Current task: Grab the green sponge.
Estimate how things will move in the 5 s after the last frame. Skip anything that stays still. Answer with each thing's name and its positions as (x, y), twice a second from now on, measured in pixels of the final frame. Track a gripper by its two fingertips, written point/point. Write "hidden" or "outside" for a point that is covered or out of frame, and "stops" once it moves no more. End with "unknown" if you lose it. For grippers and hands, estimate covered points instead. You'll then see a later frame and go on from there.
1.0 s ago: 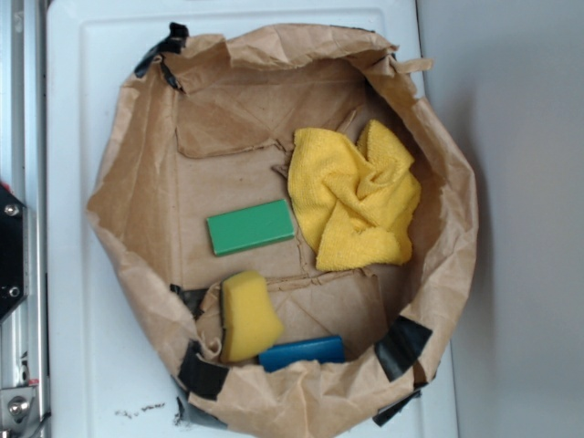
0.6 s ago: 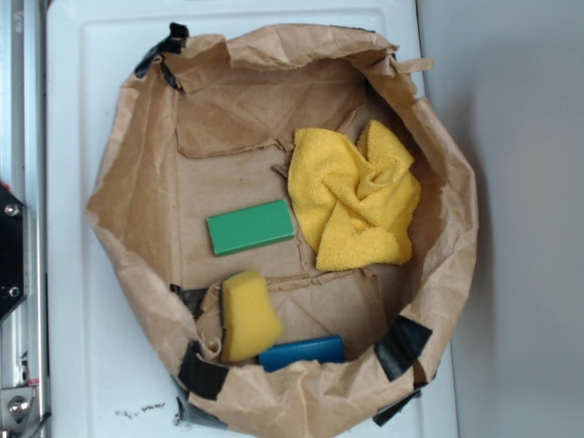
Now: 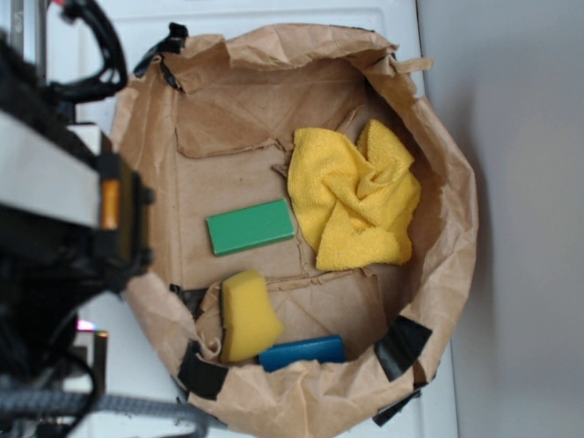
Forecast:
yellow sponge with green backing: (249, 316) (249, 316) hidden (249, 316) (249, 316) (249, 316) (249, 316) (261, 326) (276, 339) (307, 280) (326, 245)
blue block: (302, 357) (302, 357) (302, 357) (302, 357) (302, 357) (302, 357) (302, 357) (306, 363) (319, 374) (310, 368) (305, 364)
black robot gripper: (96, 187)/(96, 255) (140, 184)/(140, 252) (299, 169)/(299, 237) (334, 169)/(344, 234) (328, 176)/(353, 237) (314, 190)/(351, 247) (269, 228)/(297, 287) (273, 278)/(304, 318) (274, 315)/(301, 336) (294, 246)/(327, 263) (306, 205)/(342, 219)

